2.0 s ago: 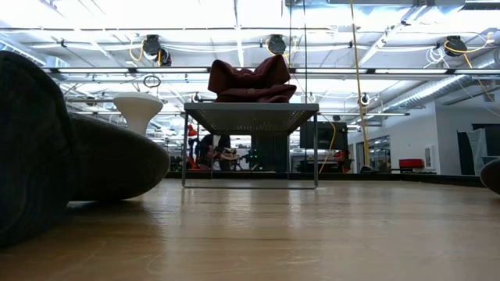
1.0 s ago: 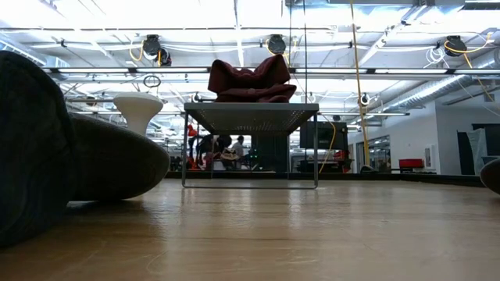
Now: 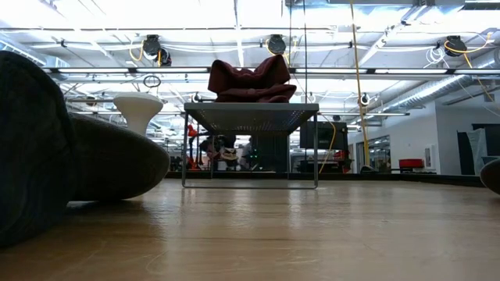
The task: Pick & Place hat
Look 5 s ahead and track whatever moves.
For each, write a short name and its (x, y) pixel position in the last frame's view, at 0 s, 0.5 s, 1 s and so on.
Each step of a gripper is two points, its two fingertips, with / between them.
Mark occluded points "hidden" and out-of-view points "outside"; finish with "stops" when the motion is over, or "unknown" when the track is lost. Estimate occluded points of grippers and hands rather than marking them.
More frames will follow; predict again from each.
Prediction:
dark grey baseball cap: hidden hidden hidden hidden (187, 2) (185, 6) (188, 25) (201, 33) (232, 43) (254, 42) (247, 51)
robot's left gripper: outside outside outside outside outside outside outside outside outside outside (249, 8)/(249, 9)

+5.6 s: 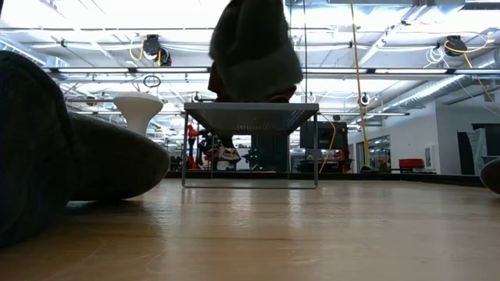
dark grey baseball cap: (255, 47) (253, 55) (252, 64) (251, 71) (251, 76) (252, 79) stops
robot's left gripper: outside outside (260, 37)/(260, 37) (261, 40)/(261, 40) (262, 60)/(261, 60) (265, 69)/(265, 69) (259, 62)/(258, 68) (249, 35)/(252, 43) (202, 30)/(216, 21) (179, 13)/(191, 3) outside
robot's right gripper: outside outside outside outside outside outside outside outside outside (254, 16)/(254, 19) (250, 60)/(252, 61)

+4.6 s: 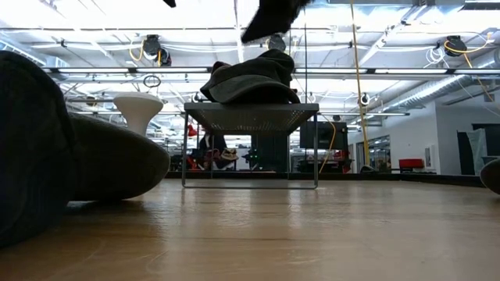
robot's left gripper: (175, 9)/outside outside outside outside outside outside outside outside outside outside outside
robot's right gripper: (253, 34)/(254, 37) (251, 62)/(253, 64) (256, 74)/(258, 75) (255, 83)/(257, 83) (255, 44)/(257, 46) (273, 32)/(272, 36) (285, 59)/(281, 61) (263, 70)/(262, 70) (256, 72)/(256, 72) (255, 71)/(256, 71) (250, 70)/(251, 70)

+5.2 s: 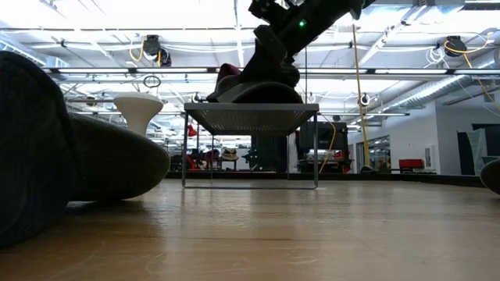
dark baseball cap: (494, 176) (494, 176) (494, 176) (494, 176) (494, 176) (494, 176) (495, 175) hidden (495, 105) (404, 55) (320, 8)
robot's right gripper: (250, 72)/(251, 72) (242, 68)/(242, 68) (275, 23)/(276, 29) outside outside outside/(477, 67) outside outside outside (387, 22)/(387, 23) outside

